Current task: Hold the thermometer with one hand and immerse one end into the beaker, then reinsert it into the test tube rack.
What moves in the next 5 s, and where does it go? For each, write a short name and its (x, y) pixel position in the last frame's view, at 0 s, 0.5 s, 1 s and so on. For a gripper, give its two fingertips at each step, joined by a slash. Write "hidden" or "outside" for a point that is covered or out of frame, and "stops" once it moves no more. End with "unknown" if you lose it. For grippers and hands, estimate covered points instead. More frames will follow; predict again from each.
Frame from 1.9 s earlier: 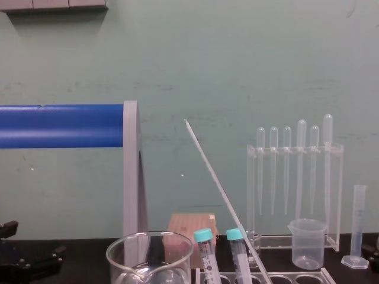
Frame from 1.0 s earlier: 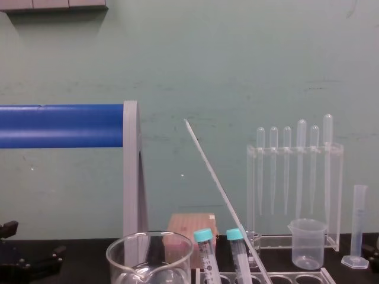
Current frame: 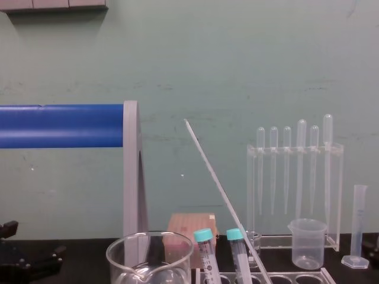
glass thermometer with red bulb: (245, 234) (245, 234) (245, 234) (245, 234) (245, 234) (245, 234) (245, 234) (244, 234) (243, 216) (254, 131) (224, 24)
right black gripper: (363, 246)/(378, 235) (302, 183)/(327, 175) (230, 176)/(260, 166) (187, 177)/(220, 166) (179, 177)/(212, 166) (179, 177)/(212, 165) (184, 174)/(205, 167) (193, 172)/(200, 169) (199, 147)/(202, 146) (228, 53)/(231, 55) outside

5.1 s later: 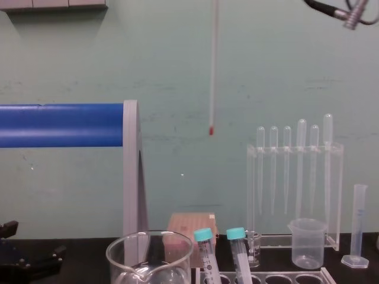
glass thermometer with red bulb: (216, 2) (145, 61) (138, 140) (139, 184) (139, 199) (139, 202) (140, 202) stops
right black gripper: outside outside (110, 63)/(114, 65) (111, 115)/(115, 114) (111, 131)/(115, 129) (111, 133)/(115, 132) (111, 134)/(115, 133) stops

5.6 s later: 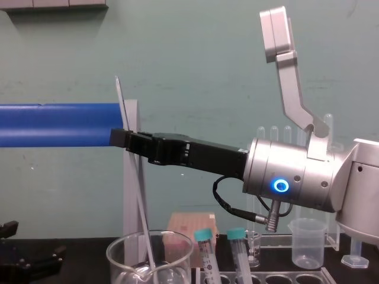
glass thermometer with red bulb: (141, 205) (140, 206) (140, 207) (141, 207) (143, 205) (142, 205) (142, 205) (161, 112) (246, 37) (270, 116) (264, 160)
right black gripper: (111, 137)/(115, 136) (110, 138)/(114, 137) (111, 139)/(115, 137) (112, 139)/(116, 137) (114, 137)/(118, 136) (113, 137)/(117, 136) (112, 137)/(116, 136) (118, 50)/(122, 52) outside (249, 35)/(252, 37) (239, 93)/(243, 94)

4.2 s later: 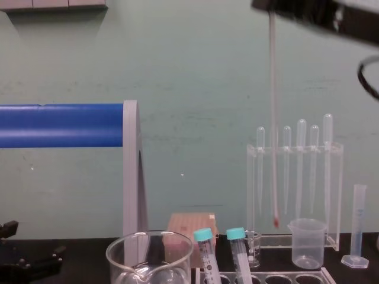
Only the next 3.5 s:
glass thermometer with red bulb: (273, 93) (268, 132) (261, 185) (260, 218) (261, 223) (257, 226) (252, 230) (246, 235)
right black gripper: (253, 1)/(257, 3) (246, 58)/(249, 60) (232, 117)/(236, 117) (223, 149)/(227, 147) (221, 155)/(226, 153) (248, 156)/(258, 155) (294, 157)/(311, 158) (340, 159)/(364, 161)

